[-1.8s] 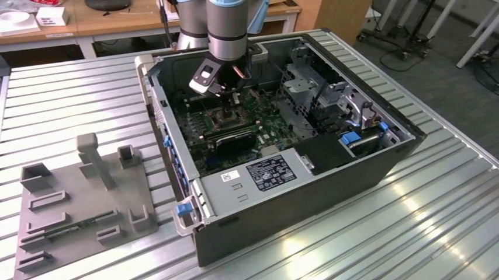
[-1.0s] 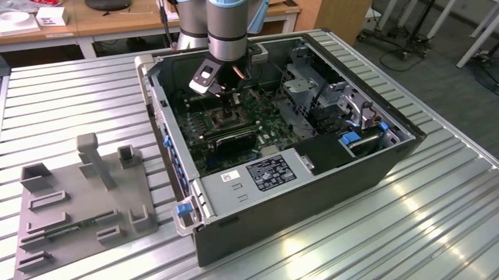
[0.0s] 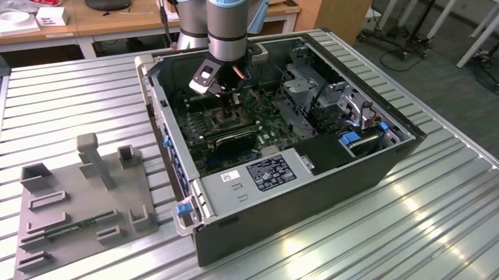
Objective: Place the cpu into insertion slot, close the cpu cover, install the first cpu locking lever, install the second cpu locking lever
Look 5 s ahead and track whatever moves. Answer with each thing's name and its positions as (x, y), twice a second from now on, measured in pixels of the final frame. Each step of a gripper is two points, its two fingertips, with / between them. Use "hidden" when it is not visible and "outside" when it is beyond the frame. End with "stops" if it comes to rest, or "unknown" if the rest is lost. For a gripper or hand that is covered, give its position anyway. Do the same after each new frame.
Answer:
gripper: (229, 119)/(229, 119) (229, 117)/(229, 117) (229, 114)/(229, 114) (229, 109)/(229, 109) (229, 104)/(229, 104) (230, 100)/(230, 100) stops

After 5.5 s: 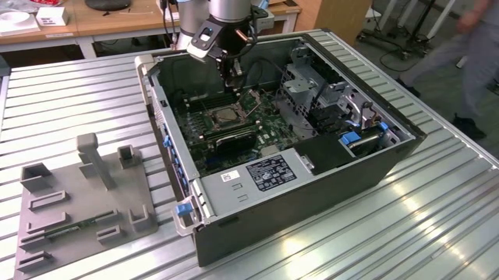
gripper: (230, 95)/(230, 95) (230, 95)/(230, 95) (230, 95)/(230, 95) (233, 94)/(232, 94) (237, 93)/(237, 93) (243, 92)/(243, 92) (249, 90)/(249, 90) (254, 89)/(254, 89) (260, 87)/(260, 87) (264, 86)/(264, 86) (265, 86)/(265, 86)

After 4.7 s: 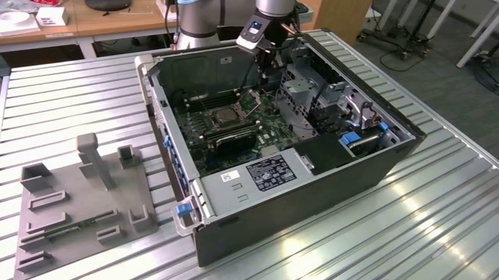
gripper: (265, 86)/(265, 86) (265, 86)/(265, 86) (266, 87)/(266, 87) (266, 89)/(266, 89) (265, 92)/(265, 92) (265, 94)/(265, 94) (265, 96)/(265, 96) (264, 98)/(264, 98) stops

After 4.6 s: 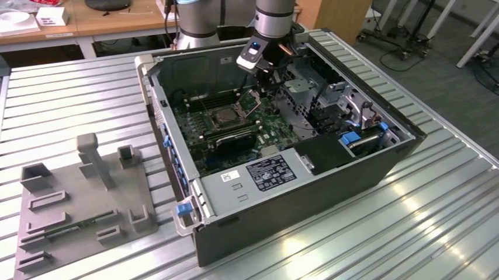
metal CPU socket cover: (249, 103) (247, 102) (246, 102) (242, 102) (237, 105) (231, 110) (226, 114) stops
gripper: (264, 99)/(263, 99) (261, 99)/(261, 99) (257, 99)/(257, 99) (252, 100)/(252, 100) (247, 101)/(247, 101) (241, 102)/(241, 102) (239, 102)/(239, 102) (239, 102)/(239, 102) (237, 103)/(237, 103) (235, 104)/(235, 104) (233, 105)/(233, 105)

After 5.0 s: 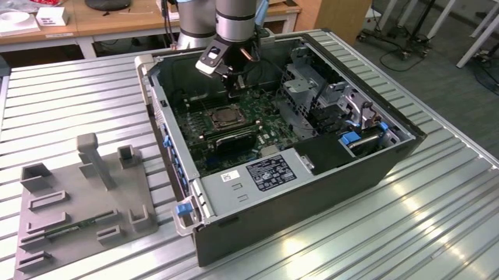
gripper: (233, 105)/(233, 105) (233, 105)/(232, 105) (229, 106)/(229, 106) (224, 108)/(223, 108) (219, 109)/(219, 109) (218, 112)/(218, 112) stops

